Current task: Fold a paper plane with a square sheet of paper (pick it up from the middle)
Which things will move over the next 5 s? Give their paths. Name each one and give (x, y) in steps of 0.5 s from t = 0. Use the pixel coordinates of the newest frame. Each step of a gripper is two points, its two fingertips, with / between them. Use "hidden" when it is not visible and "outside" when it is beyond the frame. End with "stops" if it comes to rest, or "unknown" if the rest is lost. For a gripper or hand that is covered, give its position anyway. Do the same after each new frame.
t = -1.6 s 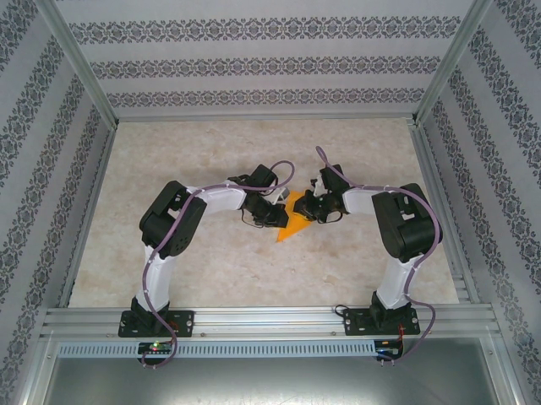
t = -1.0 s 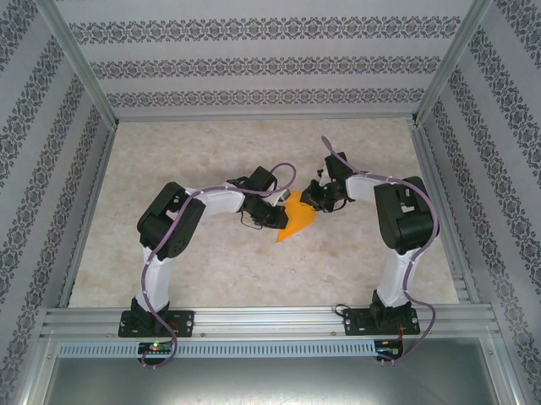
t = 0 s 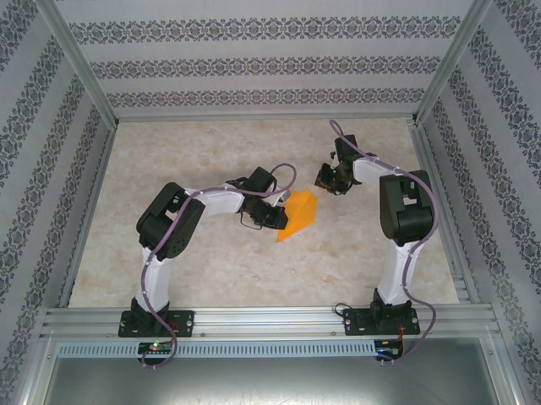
orange folded paper: (298, 212) (297, 212) (296, 212) (295, 213) (295, 213) (296, 211) (298, 204) (301, 196) (303, 191) stops
robot's left gripper: (284, 228)/(285, 229) (283, 228)/(285, 228) (276, 221)/(285, 223) (276, 222)/(285, 224) (281, 224)/(284, 224) (282, 226)/(284, 226) (286, 222)/(287, 222) (290, 209)/(291, 209) (295, 200)/(295, 200) (296, 200)/(297, 200) (291, 199)/(296, 198)
robot's right gripper: (318, 185)/(320, 186) (316, 192)/(322, 196) (311, 202)/(319, 206) (310, 203)/(317, 207) (309, 203)/(317, 207) (309, 204)/(316, 208) (305, 204)/(312, 210) (301, 190)/(306, 199) (300, 183)/(304, 192) (300, 184)/(302, 189) (299, 187)/(300, 188)

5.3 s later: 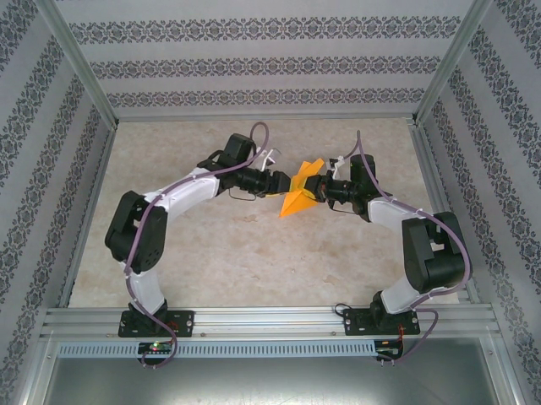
orange folded paper: (302, 187) (300, 183) (300, 180) (298, 179) (298, 180) (298, 183) (287, 184) (262, 181) (257, 196) (265, 209) (269, 212)
robot's left gripper: (284, 192)/(293, 190) (277, 194)/(288, 189) (282, 195)/(291, 189) (288, 193)/(294, 188) (290, 191)/(292, 189) (290, 191)/(292, 190) (285, 190)/(286, 190) (252, 190)/(253, 191) (249, 206)/(250, 207) (263, 224)/(269, 231) (267, 218)/(281, 227)
robot's right gripper: (299, 187)/(299, 187) (298, 181)/(298, 181) (297, 178)/(297, 178) (295, 178)/(295, 178) (295, 178)/(295, 179) (295, 182)/(297, 186) (298, 184)/(304, 193) (309, 181)/(317, 190) (314, 180)/(322, 190) (320, 182)/(328, 192) (319, 194)/(326, 201)

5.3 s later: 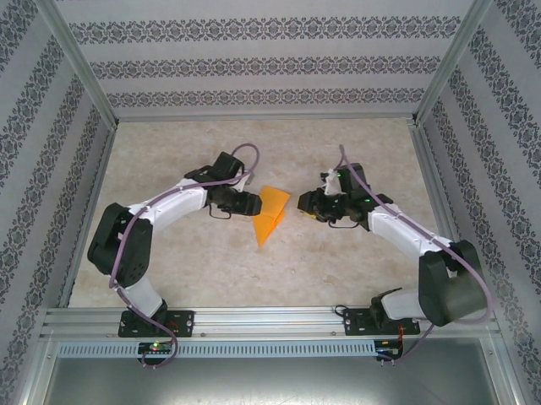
robot's left gripper: (243, 208)/(258, 210) (235, 210)/(250, 208) (236, 210)/(251, 208) (242, 212)/(256, 207) (253, 215)/(263, 211) (257, 213)/(262, 210) (260, 211)/(264, 210) (263, 210)/(266, 209) (260, 212)/(260, 212) (266, 212)/(267, 212) (273, 212)/(274, 212)
robot's right gripper: (297, 206)/(302, 210) (267, 213)/(270, 215) (273, 223)/(274, 223) (276, 222)/(276, 223) stops

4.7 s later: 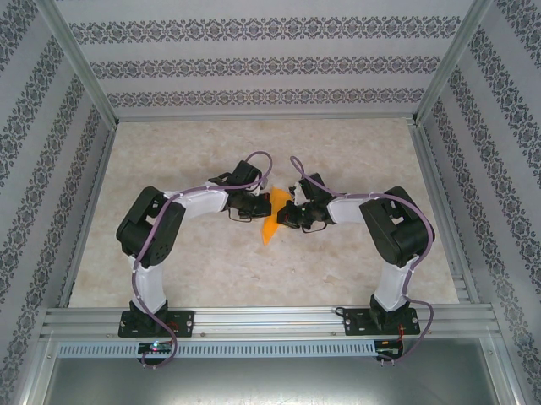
orange folded paper: (277, 211) (279, 210) (281, 210) (283, 210) (285, 211) stops
robot's left gripper: (269, 214)/(270, 214) (275, 211)/(276, 211) (277, 212)/(277, 212) (277, 214)/(278, 214) (278, 214)/(278, 214) (278, 214)/(278, 214) (283, 212)/(284, 212) (287, 213)/(288, 213) (288, 213)/(289, 213) (287, 218)/(288, 218) (288, 219)/(292, 219)
robot's right gripper: (278, 222)/(278, 222) (278, 222)/(278, 222) (279, 221)/(279, 221) (284, 222)/(284, 222) (285, 221)/(286, 222) (288, 221)/(290, 222) (288, 222)/(289, 223) (288, 222)/(289, 222) (288, 222)/(289, 222) (294, 215)/(295, 216) (297, 211)/(299, 213)

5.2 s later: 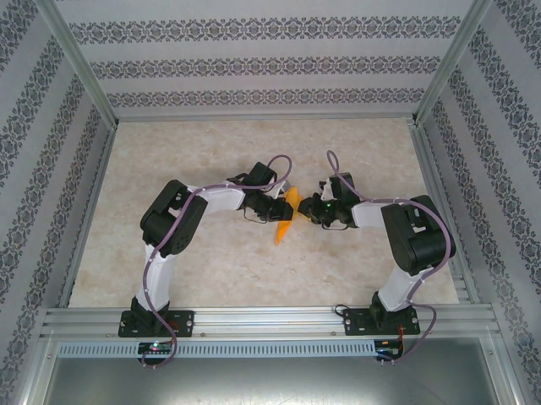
robot's left gripper: (289, 220)/(293, 219) (291, 219)/(294, 219) (291, 219)/(293, 219) (291, 219)/(294, 219) (287, 222)/(293, 222) (282, 227)/(287, 228) (280, 228)/(286, 230) (277, 235)/(282, 236) (276, 235)/(278, 236) (272, 232)/(276, 235) (272, 232)/(276, 235)

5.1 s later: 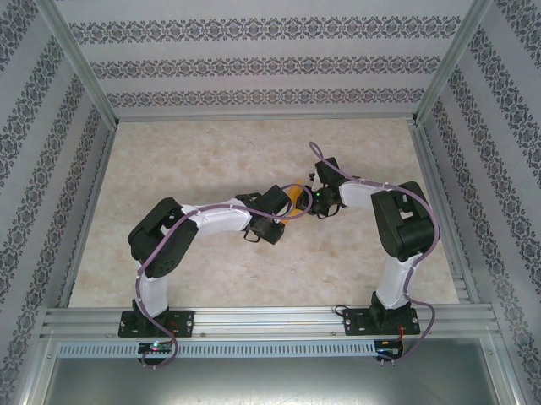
robot's left gripper: (272, 232)/(276, 235) (271, 230)/(278, 235) (278, 216)/(282, 217) (282, 223)/(285, 223) (282, 224)/(285, 224) (281, 224)/(284, 224) (281, 224)/(284, 225) (282, 224)/(285, 225) (280, 227)/(284, 228) (279, 232)/(282, 233) (277, 238)/(281, 240)

